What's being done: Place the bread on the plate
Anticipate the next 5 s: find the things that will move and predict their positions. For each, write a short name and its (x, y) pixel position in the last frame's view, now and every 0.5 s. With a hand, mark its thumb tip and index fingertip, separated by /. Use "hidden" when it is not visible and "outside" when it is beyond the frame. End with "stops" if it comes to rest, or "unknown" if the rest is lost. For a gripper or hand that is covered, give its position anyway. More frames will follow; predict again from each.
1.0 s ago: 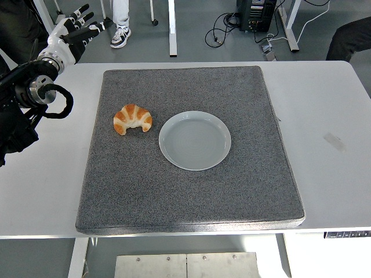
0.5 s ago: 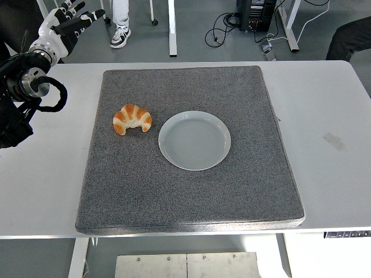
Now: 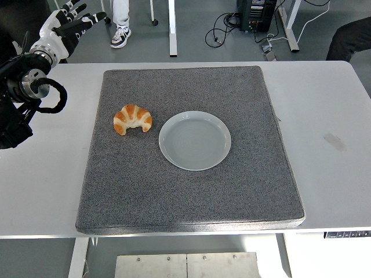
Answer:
croissant: (133, 119) (133, 119) (133, 119) (133, 119) (133, 119) (133, 119) (133, 119) (133, 119) (133, 113) (147, 67) (174, 56)
five-fingered robot hand: (106, 14)/(79, 0) (113, 19)/(89, 1) (136, 29)/(118, 1) (154, 58)/(158, 10) (142, 104)/(168, 61) (124, 125)/(147, 86) (128, 133)/(148, 94) (132, 133)/(151, 100) (140, 116)/(149, 103) (154, 71)/(164, 55) (182, 61)/(195, 45)

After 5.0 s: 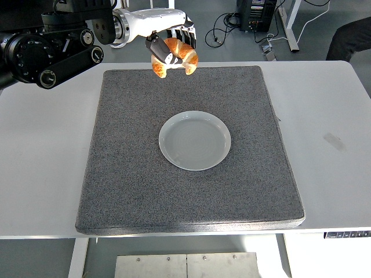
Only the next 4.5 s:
croissant: (174, 56) (207, 92) (204, 120) (199, 132) (202, 130) stops
five-fingered robot hand: (182, 61)/(195, 45) (214, 98)/(228, 84) (211, 125)/(224, 112) (205, 136)/(219, 120) (208, 132)/(229, 98) (226, 106)/(245, 58) (217, 49)/(217, 11) (182, 9)/(168, 0) (142, 1)/(120, 0) (140, 2)/(119, 0)

